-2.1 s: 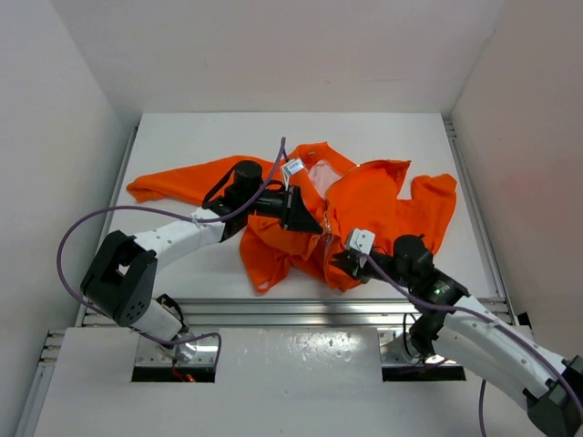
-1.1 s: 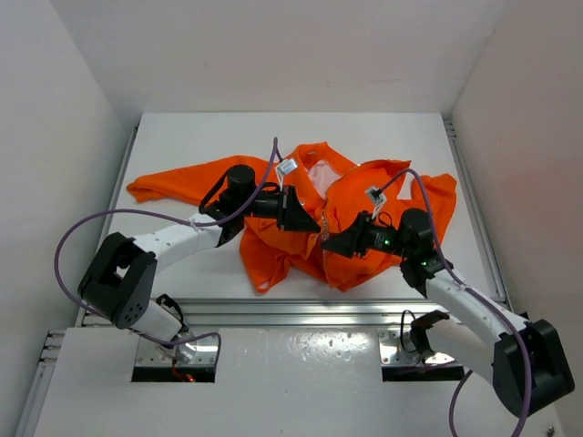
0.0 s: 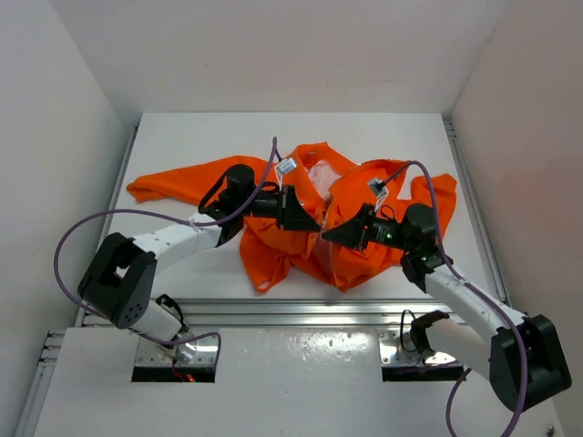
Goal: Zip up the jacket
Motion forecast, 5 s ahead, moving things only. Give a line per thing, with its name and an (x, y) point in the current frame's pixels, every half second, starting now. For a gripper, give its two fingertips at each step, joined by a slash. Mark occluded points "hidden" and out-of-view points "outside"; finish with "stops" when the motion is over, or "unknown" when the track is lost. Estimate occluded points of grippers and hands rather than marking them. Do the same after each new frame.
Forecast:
robot's left gripper: (320, 227)/(320, 227) (318, 231)/(318, 232) (315, 223)/(315, 224) (313, 220)/(314, 221) (315, 218)/(315, 220) (315, 221)/(316, 222) (317, 226)/(318, 227) (305, 242)/(305, 243) (306, 237)/(307, 238) (307, 234)/(307, 234) (307, 232)/(308, 232)
robot's right gripper: (322, 234)/(322, 234) (322, 238)/(322, 238) (320, 229)/(321, 229) (320, 223)/(320, 223) (321, 216)/(321, 216) (323, 221)/(323, 221) (325, 230)/(325, 230) (323, 221)/(327, 227) (322, 249)/(326, 254) (316, 239)/(318, 241) (317, 243)/(320, 245)

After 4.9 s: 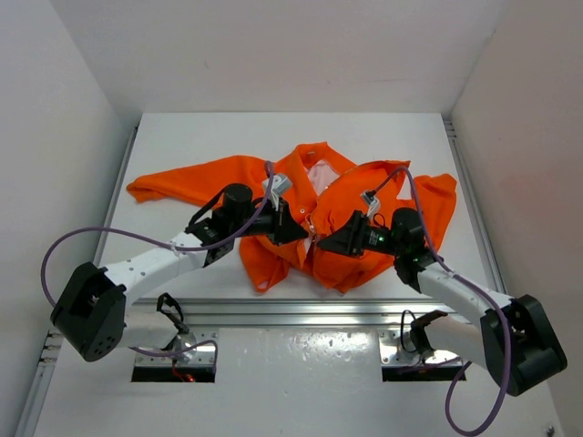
robot's left gripper: (307, 232)/(308, 232) (309, 232)/(310, 232) (311, 229)/(311, 229) (310, 226)/(310, 226) (310, 230)/(310, 230) (312, 234)/(312, 235) (315, 250)/(316, 251) (314, 254)/(314, 255) (303, 289)/(303, 290) (303, 275)/(303, 276) (312, 251)/(312, 251)
robot's right gripper: (317, 243)/(320, 245) (317, 241)/(320, 242) (315, 233)/(318, 234) (316, 233)/(317, 233) (315, 225)/(316, 225) (316, 218)/(316, 218) (318, 220)/(318, 220) (323, 222)/(323, 222) (336, 199)/(336, 199) (337, 234)/(342, 225) (331, 269)/(337, 243)

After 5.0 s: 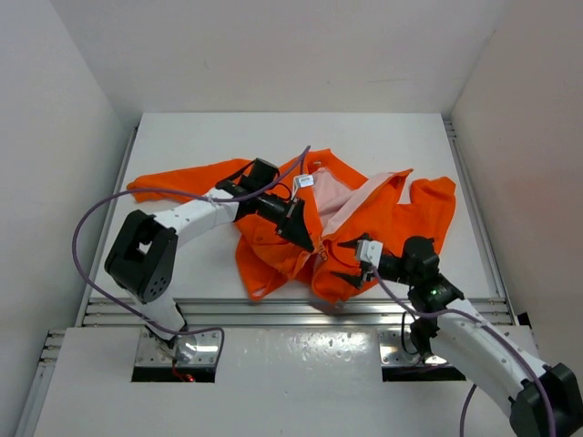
robot's right gripper: (330, 270)/(336, 245) (327, 248)/(333, 234) (327, 248)/(331, 235) (325, 247)/(328, 238) (325, 246)/(326, 242) (328, 247)/(332, 238) (326, 249)/(329, 240) (321, 252)/(324, 243) (321, 251)/(323, 244) (322, 246)/(323, 244) (324, 245)/(324, 244)

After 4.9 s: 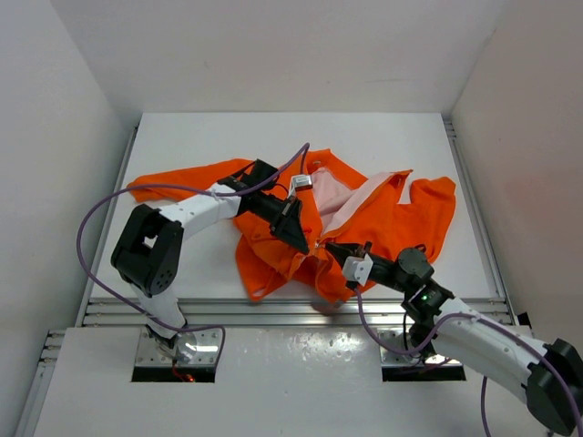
robot's left gripper: (309, 252)/(309, 252) (310, 252)/(310, 252) (308, 246)/(309, 247) (307, 253)/(308, 254) (309, 246)/(309, 246) (306, 229)/(307, 229) (308, 220)/(308, 220) stops
robot's right gripper: (324, 245)/(324, 243) (325, 245)/(325, 245) (326, 258)/(326, 257) (323, 276)/(323, 275) (315, 272)/(318, 263) (316, 253)/(320, 244) (314, 272)/(319, 247) (321, 238)/(326, 228) (316, 238)/(323, 227) (312, 231)/(316, 223) (312, 231)/(314, 226)

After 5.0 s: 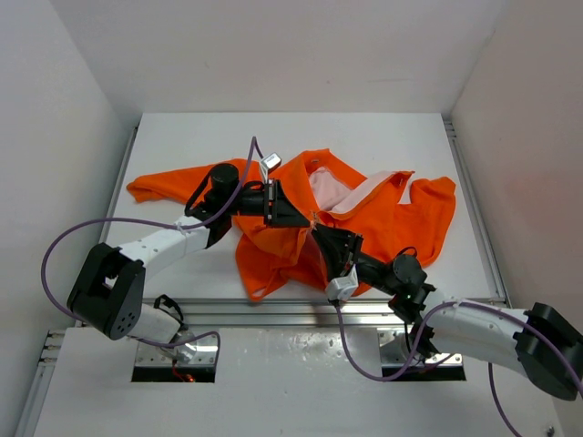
orange jacket: (311, 217) (311, 217) (311, 217) (311, 217) (311, 217) (314, 221) (320, 225) (326, 225) (323, 220) (316, 216) (312, 213)
robot's left gripper: (310, 223)/(310, 223) (310, 223)/(310, 223) (309, 227)/(309, 227) (308, 241)/(309, 242) (311, 260)/(311, 261) (302, 272)/(302, 273) (285, 270)/(285, 271) (244, 221)/(245, 221) (207, 191)/(208, 191) (202, 158)/(203, 159) (183, 130)/(213, 140)
robot's right gripper: (312, 231)/(314, 226) (313, 228)/(314, 227) (316, 227)/(316, 227) (323, 230)/(323, 230) (328, 224)/(329, 224) (341, 211)/(341, 211) (378, 185)/(378, 185) (404, 158)/(404, 158) (421, 148)/(421, 148) (424, 133)/(425, 133) (422, 138)/(456, 135)

